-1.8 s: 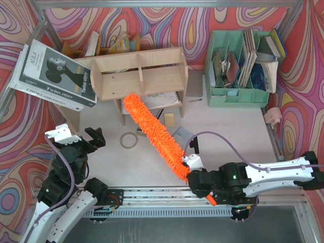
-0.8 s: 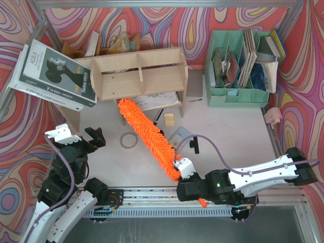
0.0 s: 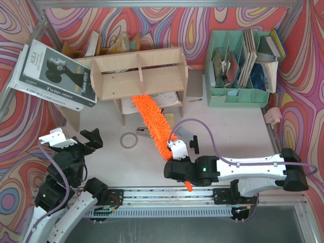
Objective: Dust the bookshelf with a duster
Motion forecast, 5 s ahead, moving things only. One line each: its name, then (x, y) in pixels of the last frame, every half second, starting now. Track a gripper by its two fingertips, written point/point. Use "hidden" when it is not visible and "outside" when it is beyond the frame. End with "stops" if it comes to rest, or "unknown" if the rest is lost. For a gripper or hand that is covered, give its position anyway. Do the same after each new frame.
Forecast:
orange fluffy duster: (157, 130) (175, 127) (141, 129) (155, 128) (162, 127) (165, 126) (179, 125) (175, 125) (164, 125) (154, 125) (152, 126)
robot's right gripper: (176, 173)/(180, 170) (179, 170)/(184, 169) (154, 173)/(159, 171) (170, 170)/(174, 169) (165, 172)/(170, 170) (173, 169)/(178, 168) (182, 169)/(187, 169) (179, 167)/(183, 166) (178, 165)/(183, 165) (168, 170)/(173, 169) (165, 171)/(169, 169)

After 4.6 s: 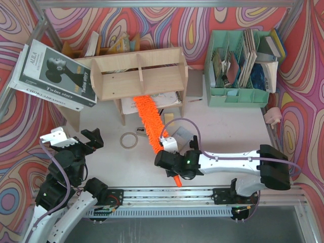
orange fluffy duster: (153, 125) (151, 126) (140, 130) (141, 131) (142, 132) (142, 132) (142, 132) (150, 131) (161, 130) (154, 139) (147, 153)
robot's right gripper: (167, 171)/(171, 169) (166, 171)/(171, 169) (162, 176)/(166, 173) (160, 174)/(164, 171) (165, 178)/(169, 175) (173, 172)/(177, 170) (172, 173)/(177, 171) (168, 175)/(172, 173) (179, 174)/(184, 172) (177, 182)/(181, 179) (184, 197)/(187, 193)

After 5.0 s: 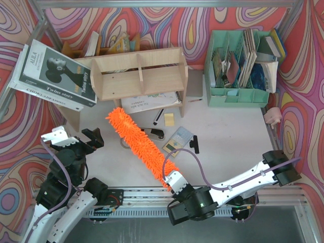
orange fluffy duster: (147, 153) (150, 155) (151, 154) (152, 150) (157, 143) (161, 141) (153, 141) (155, 141) (150, 139) (148, 137) (151, 136)
robot's right gripper: (184, 197)/(187, 193) (187, 199)/(190, 196) (184, 196)/(188, 192) (184, 193)/(188, 190) (181, 187)/(185, 184) (184, 185)/(189, 183) (173, 186)/(176, 183) (179, 185)/(183, 183) (170, 183)/(173, 181) (173, 181)/(177, 179) (169, 181)/(173, 179)

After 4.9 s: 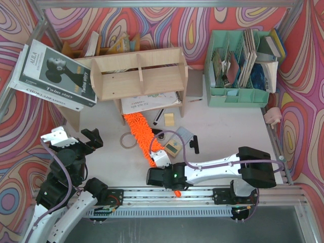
orange fluffy duster: (143, 136) (171, 135) (157, 135) (181, 134) (182, 134) (182, 133) (182, 132) (181, 132) (181, 130) (179, 129) (177, 127)
robot's right gripper: (167, 181)/(170, 178) (184, 181)/(188, 179) (174, 180)/(178, 178) (190, 179)/(194, 178) (192, 183)/(196, 182) (189, 177)/(194, 176) (192, 181)/(196, 180) (189, 176)/(193, 175) (191, 178)/(195, 177) (187, 175)/(192, 174) (186, 174)/(191, 173)

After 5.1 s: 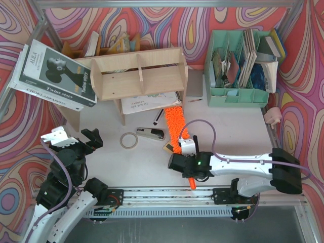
orange fluffy duster: (177, 126) (163, 126) (141, 128) (141, 132) (142, 136) (143, 139) (146, 142) (145, 141) (147, 150) (142, 156) (126, 142)
robot's left gripper: (76, 136)/(95, 129) (76, 136)/(95, 129) (76, 136)/(95, 129) (76, 136)/(95, 129) (76, 136)/(95, 129) (76, 136)/(95, 129) (76, 136)/(95, 129) (76, 136)/(96, 129) (76, 137)/(95, 129) (73, 137)/(92, 130) (66, 141)/(84, 132)
robot's right gripper: (185, 172)/(189, 171) (176, 172)/(181, 171) (160, 176)/(164, 174) (161, 178)/(165, 176) (164, 181)/(168, 178) (169, 184)/(172, 182) (173, 186)/(177, 183) (170, 184)/(174, 182) (178, 193)/(181, 189) (179, 199)/(182, 195) (156, 187)/(160, 184)

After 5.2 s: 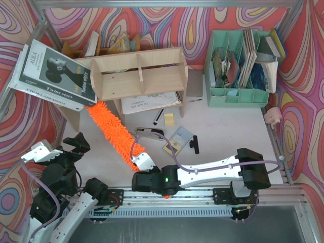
orange fluffy duster: (121, 139) (97, 132) (99, 131) (103, 130) (107, 129) (114, 126) (114, 127) (118, 130) (119, 132) (119, 131) (118, 128)
robot's left gripper: (62, 144)/(79, 133) (54, 150)/(71, 136) (51, 153)/(67, 138) (50, 153)/(66, 138) (50, 153)/(66, 138) (50, 153)/(66, 138) (50, 154)/(66, 138) (49, 155)/(64, 140) (49, 155)/(65, 140) (57, 151)/(73, 137) (59, 151)/(74, 138)
robot's right gripper: (151, 183)/(155, 179) (131, 175)/(134, 171) (140, 169)/(144, 166) (132, 171)/(136, 168) (140, 173)/(144, 169) (136, 170)/(141, 167) (129, 172)/(133, 170) (136, 179)/(140, 177) (133, 179)/(138, 177) (135, 178)/(140, 177) (136, 178)/(141, 176)

